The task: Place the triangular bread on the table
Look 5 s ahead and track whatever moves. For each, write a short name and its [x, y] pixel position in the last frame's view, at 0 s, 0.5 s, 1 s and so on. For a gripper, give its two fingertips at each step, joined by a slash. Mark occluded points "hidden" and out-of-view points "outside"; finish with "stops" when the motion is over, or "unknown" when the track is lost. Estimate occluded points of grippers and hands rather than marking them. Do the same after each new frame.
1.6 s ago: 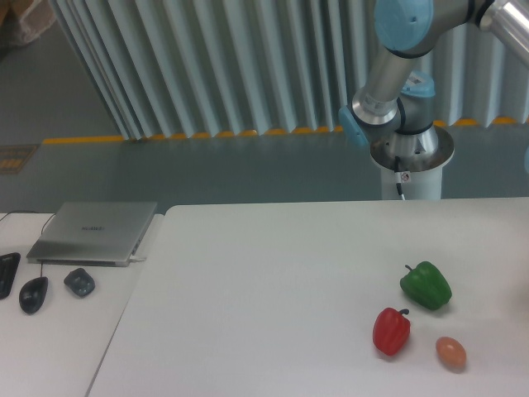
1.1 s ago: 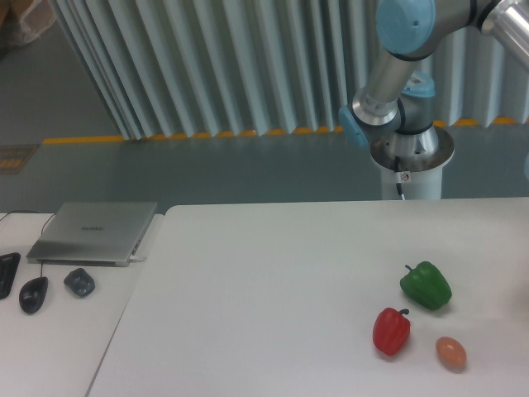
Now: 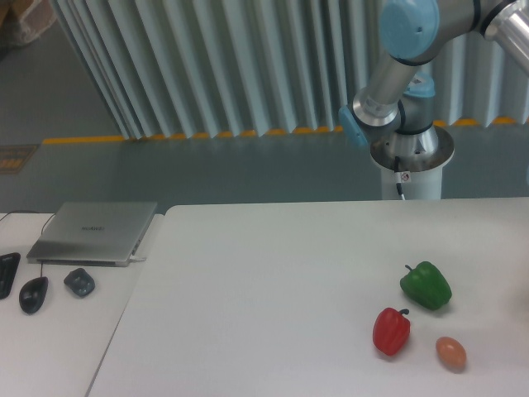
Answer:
triangular bread: hidden hidden hidden hidden [458, 288] [391, 283] [360, 279] [348, 275] stops
gripper: outside outside outside outside [474, 296]/[452, 288] [399, 292]/[381, 283] [353, 283]/[338, 273] [368, 288]/[335, 267] [385, 287]/[349, 266] [417, 300]/[380, 281] [434, 285]/[403, 260]

